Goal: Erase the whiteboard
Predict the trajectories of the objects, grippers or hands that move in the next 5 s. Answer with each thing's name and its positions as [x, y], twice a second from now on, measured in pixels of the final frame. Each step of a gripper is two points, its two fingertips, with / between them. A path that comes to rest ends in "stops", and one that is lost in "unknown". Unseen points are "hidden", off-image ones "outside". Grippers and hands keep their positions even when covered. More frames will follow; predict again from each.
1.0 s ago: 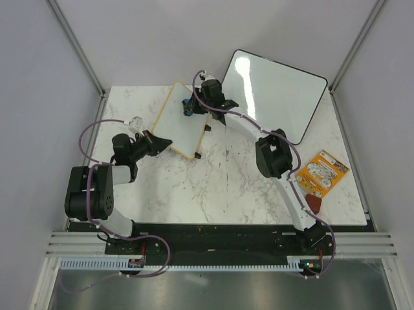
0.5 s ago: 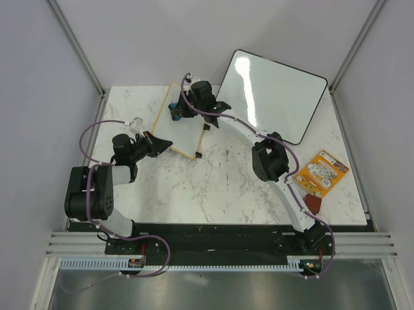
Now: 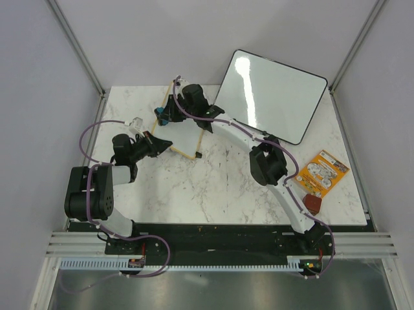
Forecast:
blue eraser: [160, 116] [169, 106] [175, 95] [174, 97] [172, 99] [178, 95] [194, 96] [196, 99] [170, 96] [179, 97] [190, 100]
robot's right gripper: [158, 118]/[161, 118] [166, 107]/[168, 108] [172, 95]/[175, 97] [176, 89]/[179, 90] [169, 102]/[172, 102] [175, 94]/[177, 95] [196, 98]/[199, 100] [194, 98]/[196, 100] [165, 97]/[167, 98] [173, 96]/[175, 98] [189, 99]/[191, 101]

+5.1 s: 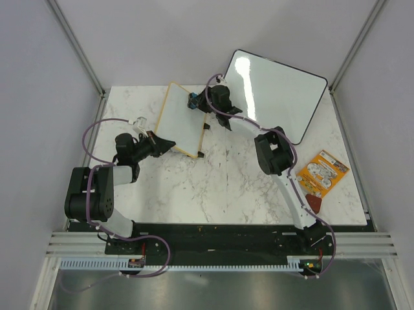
blue eraser: [192, 101] [202, 121] [213, 142] [229, 163] stops
small yellow-framed whiteboard: [182, 120] [183, 121] [184, 124] [186, 123] [186, 125] [187, 128] [187, 128] [185, 127] [184, 126] [184, 125] [179, 128]
robot's left gripper: [175, 143]/[175, 143] [174, 146]/[174, 146] [174, 151]/[174, 151] [175, 149]/[175, 149] [176, 151]/[178, 151] [173, 148]/[177, 149] [159, 148]/[169, 148] [148, 149]/[160, 148] stops
robot's right gripper: [190, 101]/[192, 102] [194, 119]/[197, 120] [204, 141]/[208, 141] [227, 163]/[231, 163] [223, 164]/[232, 163] [218, 157]/[227, 157] [213, 160]/[213, 160] [204, 157]/[204, 157] [207, 155]/[207, 155] [214, 148]/[214, 148] [206, 150]/[206, 150]

